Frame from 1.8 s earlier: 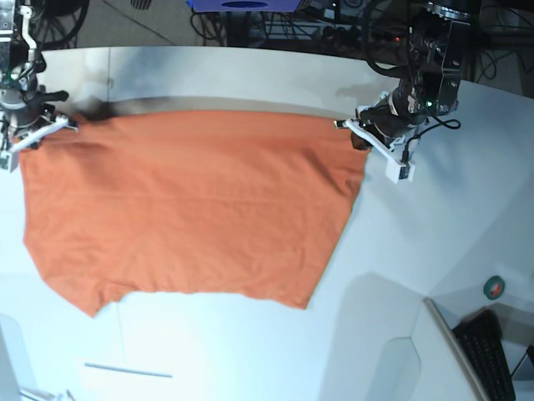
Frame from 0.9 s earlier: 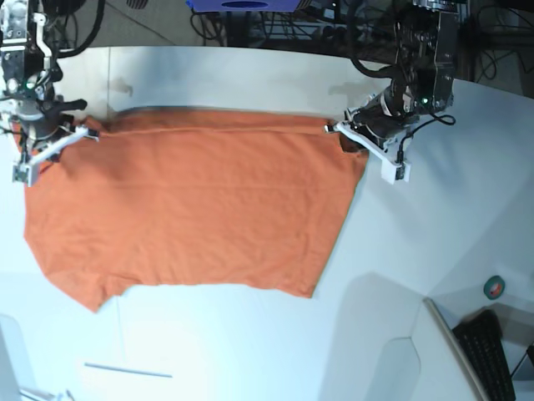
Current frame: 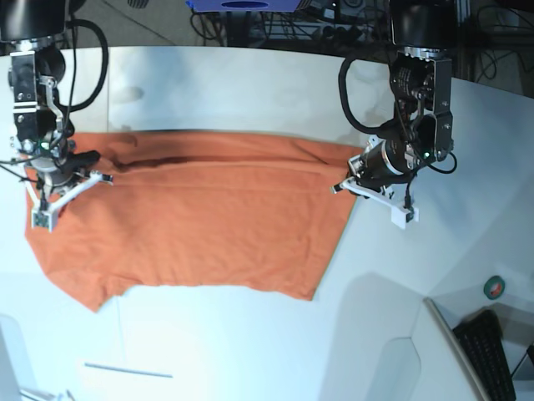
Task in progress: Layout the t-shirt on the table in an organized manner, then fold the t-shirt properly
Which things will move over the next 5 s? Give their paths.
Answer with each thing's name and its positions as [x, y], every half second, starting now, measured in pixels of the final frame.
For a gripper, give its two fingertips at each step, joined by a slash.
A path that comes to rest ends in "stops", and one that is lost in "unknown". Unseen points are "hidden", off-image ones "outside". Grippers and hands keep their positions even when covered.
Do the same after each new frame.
orange t-shirt: [183, 211] [183, 212] [183, 212] [183, 212] [183, 212] [183, 212] [183, 212] [183, 212] [181, 211] [179, 234] [177, 294]
robot's left gripper: [353, 188]/[352, 188] [354, 186]/[353, 186] [358, 192]/[349, 196] [379, 195]/[344, 213] [380, 134]/[359, 155] [375, 149]/[355, 171] [358, 153]/[354, 157] [356, 153]/[355, 154] [356, 152]/[355, 153] [357, 216]/[356, 217] [352, 353]/[351, 354]
robot's right gripper: [70, 200]/[69, 200] [79, 209]/[78, 209] [89, 197]/[70, 193] [54, 186]/[31, 175] [43, 130]/[33, 110] [47, 131]/[38, 111] [34, 133]/[27, 110] [49, 154]/[42, 133] [34, 137]/[34, 136] [9, 205]/[9, 204] outside

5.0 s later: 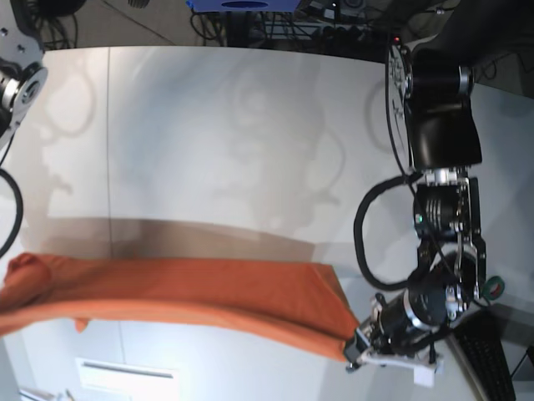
orange t-shirt: [177, 294] [182, 267] [187, 239] [198, 200] [209, 157] [208, 150] stops
robot's left gripper: [352, 353]/[351, 354] outside [338, 224]/[337, 225] [377, 130]/[376, 131] [381, 99]/[380, 100] [381, 94]/[380, 95] [399, 80]/[375, 101] [488, 124]/[469, 149] [479, 147]/[479, 147] stops
robot's right gripper: outside outside [16, 217]/[15, 216] [43, 122]/[43, 121] [48, 86]/[47, 86] [49, 75]/[48, 74] [37, 70]/[27, 58] outside [68, 288]/[49, 284] [98, 264]/[76, 263] [86, 253]/[80, 253]

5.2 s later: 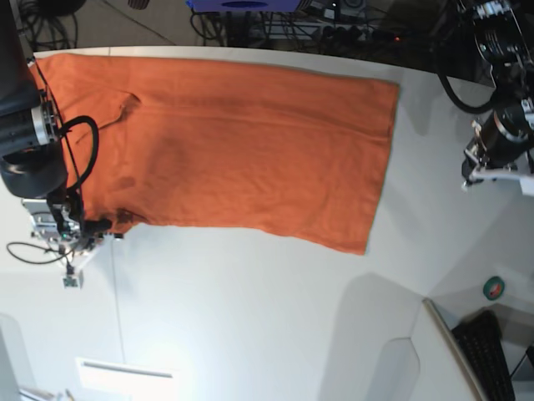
robot's left gripper: [467, 180]/[467, 180] [410, 242]/[385, 266] [404, 236]/[377, 254] [409, 232]/[382, 250] [416, 232]/[388, 250] [417, 239]/[389, 257] [422, 243]/[393, 260] [387, 247]/[355, 253] [381, 244]/[349, 251] [356, 244]/[351, 245] [350, 248]/[348, 248]
robot's right gripper: [87, 253]/[87, 253] [98, 259]/[98, 259] [84, 273]/[83, 273] [103, 261]/[77, 257] [101, 257]/[87, 256] [96, 261]/[95, 261] [84, 272]/[83, 272] [87, 279]/[86, 278] [88, 278]/[87, 278] [87, 277]/[87, 277] [86, 267]/[85, 267]

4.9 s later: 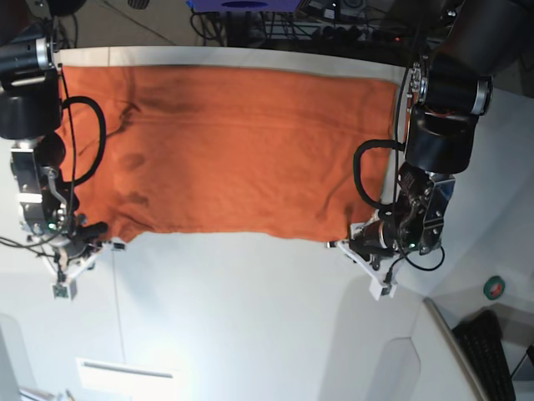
orange t-shirt: [209, 154] [209, 152] [209, 143] [209, 129] [209, 126] [209, 123] [209, 121] [209, 120] [210, 118] [211, 119] [209, 137]
robot's left gripper: [349, 250]/[348, 250] [356, 240]/[354, 240] [364, 204]/[363, 204] [365, 162]/[364, 161] [364, 158]/[362, 158] [371, 150]/[369, 150] [370, 148]/[369, 148] [369, 147]/[367, 146] [383, 142]/[368, 137] [355, 127]/[353, 127] [350, 107]/[350, 107]
robot's right gripper: [88, 269]/[87, 269] [71, 255]/[71, 255] [58, 218]/[57, 218] [55, 166]/[54, 166] [60, 142]/[60, 142] [66, 130]/[65, 130] [71, 113]/[70, 113] [73, 112]/[72, 112] [82, 107]/[63, 102] [62, 146]/[58, 145] [73, 139]/[73, 139]

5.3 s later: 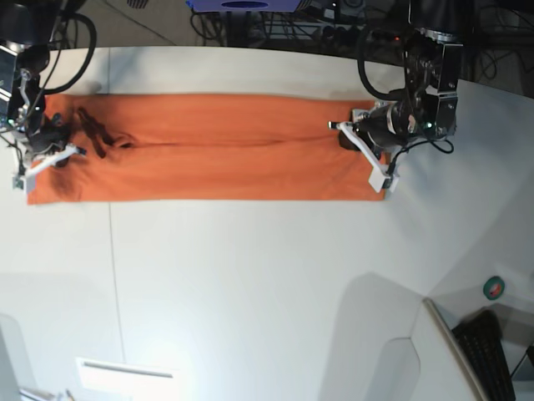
orange t-shirt: [208, 149] [204, 154] [204, 154] [204, 154] [206, 154] [223, 154] [231, 153] [210, 153] [204, 152] stops
robot's left gripper: [345, 139]/[345, 139] [352, 163]/[352, 163] [427, 155]/[399, 169] [404, 145]/[375, 161] [377, 153]/[358, 162] [406, 154]/[404, 154] [375, 162]/[372, 161] [292, 153]/[289, 152] [268, 154]/[265, 153] stops
robot's right gripper: [60, 161]/[60, 161] [39, 187]/[39, 187] [51, 173]/[50, 173] stops

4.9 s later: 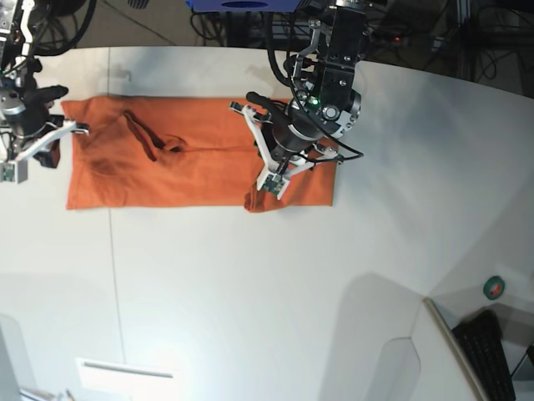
robot's left gripper: [266, 154]/[263, 153] [266, 159]/[263, 157] [265, 156]/[262, 154] [265, 153]/[262, 151] [266, 153]/[261, 151] [217, 150]/[187, 124] [384, 140]/[384, 140] [433, 126]/[433, 126] [386, 134]/[386, 134] [355, 136]/[355, 136] [341, 144]/[341, 144]
robot's right gripper: [50, 170]/[50, 170] [50, 169]/[50, 169] [50, 170]/[50, 170] [50, 174]/[50, 174] [50, 174]/[50, 174] [50, 174]/[50, 174] [54, 181]/[51, 179] [67, 174]/[40, 160] [86, 172]/[62, 158] [97, 159]/[75, 148] [101, 168]/[80, 156]

